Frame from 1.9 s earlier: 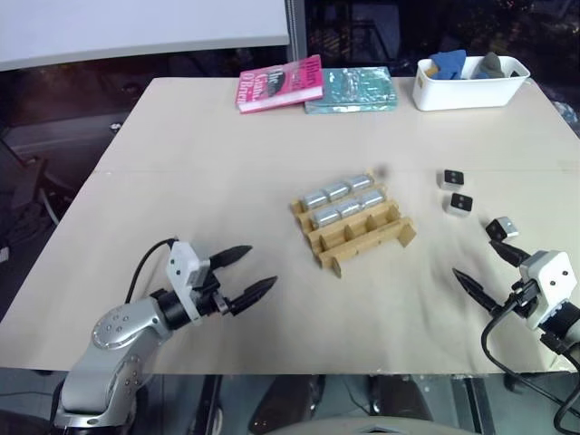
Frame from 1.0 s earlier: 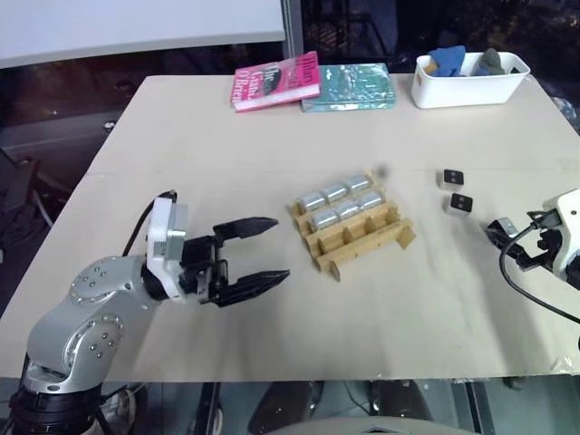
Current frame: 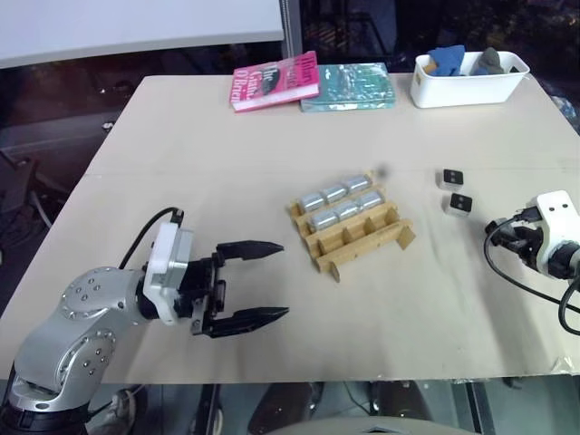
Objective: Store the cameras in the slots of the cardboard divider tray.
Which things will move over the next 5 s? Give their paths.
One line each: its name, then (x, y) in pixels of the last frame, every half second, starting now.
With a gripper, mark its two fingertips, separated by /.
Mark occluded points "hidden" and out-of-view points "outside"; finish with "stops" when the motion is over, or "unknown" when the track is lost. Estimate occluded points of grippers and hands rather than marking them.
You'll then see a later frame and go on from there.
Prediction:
small silver and black camera: (500, 231) (415, 224) (343, 225) (324, 239) stops
small silver and black camera: (459, 205) hidden hidden hidden hidden hidden (451, 202) (451, 202) (451, 203) (397, 193) (362, 191)
small silver and black camera: (451, 179) (447, 178) (440, 177) (440, 177) (439, 176) (443, 178) (443, 178) (442, 177) (441, 177) stops
left gripper: (285, 248)/(290, 310) (273, 254)/(281, 313) (261, 262)/(273, 320) (257, 259)/(275, 318) (254, 263)/(272, 321) (255, 261)/(274, 319) (271, 235)/(289, 288) (272, 224)/(292, 273) (269, 215)/(293, 259) (302, 184)/(328, 200) (342, 171)/(357, 178)
right gripper: (489, 235)/(512, 225) (408, 231)/(418, 215) (342, 235)/(338, 215) (326, 248)/(320, 228) (330, 248)/(324, 229) (346, 237)/(342, 196) (412, 201)/(444, 186) (435, 196)/(467, 190) (440, 203)/(464, 196) (389, 208)/(407, 181) (354, 211)/(370, 173)

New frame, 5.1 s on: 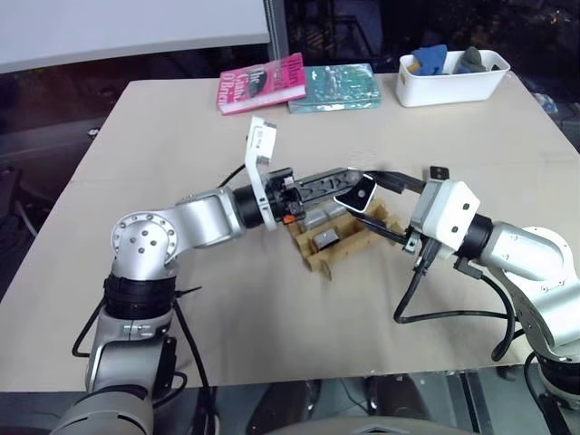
small silver and black camera: (356, 191) (356, 183) (355, 199) (353, 215) (353, 226) stops
small silver and black camera: (438, 176) (440, 177) (442, 177) (443, 177) (444, 178) (444, 178) (432, 175) (437, 175) (437, 175) (407, 173) (359, 190)
left gripper: (350, 169)/(362, 176) (350, 166)/(362, 170) (352, 184)/(363, 191) (355, 201)/(364, 212) (356, 212)/(364, 225) (352, 195)/(370, 230) (332, 167)/(353, 204) (279, 191)/(307, 232) (257, 207)/(286, 249) (275, 190)/(305, 219) (340, 183)/(357, 189)
right gripper: (348, 211)/(364, 172) (343, 225)/(371, 166) (371, 233)/(405, 183) (400, 242)/(439, 199) (416, 248)/(458, 209) (411, 256)/(454, 215) (420, 189)/(465, 171) (420, 182)/(457, 170) (423, 178)/(448, 169) (397, 181)/(416, 161) (345, 206)/(360, 172)

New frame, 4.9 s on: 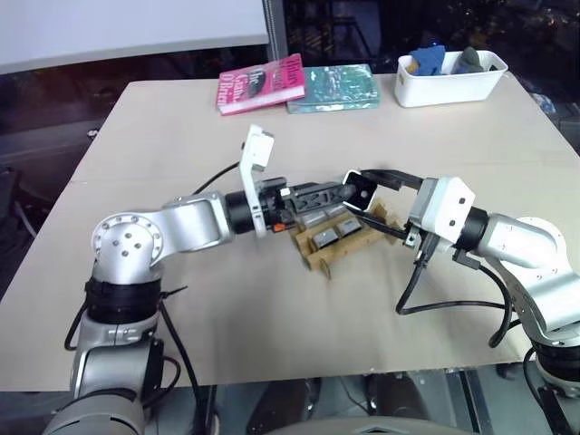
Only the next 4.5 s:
small silver and black camera: (360, 190) (355, 191) (325, 184) (339, 190) (352, 196) (370, 201) (376, 209) (377, 215) (373, 217) (380, 218)
left gripper: (338, 184)/(356, 189) (349, 179)/(360, 186) (319, 173)/(330, 179) (334, 177)/(345, 186) (349, 181)/(360, 193) (369, 188)/(377, 200) (377, 196)/(384, 208) (376, 192)/(392, 218) (321, 138)/(350, 165) (231, 212)/(261, 235)
right gripper: (346, 207)/(361, 172) (339, 206)/(356, 173) (426, 179)/(435, 160) (435, 196)/(448, 165) (443, 212)/(461, 171) (446, 219)/(466, 174) (447, 221)/(469, 178) (447, 225)/(470, 181) (449, 233)/(472, 190) (473, 243)/(497, 204)

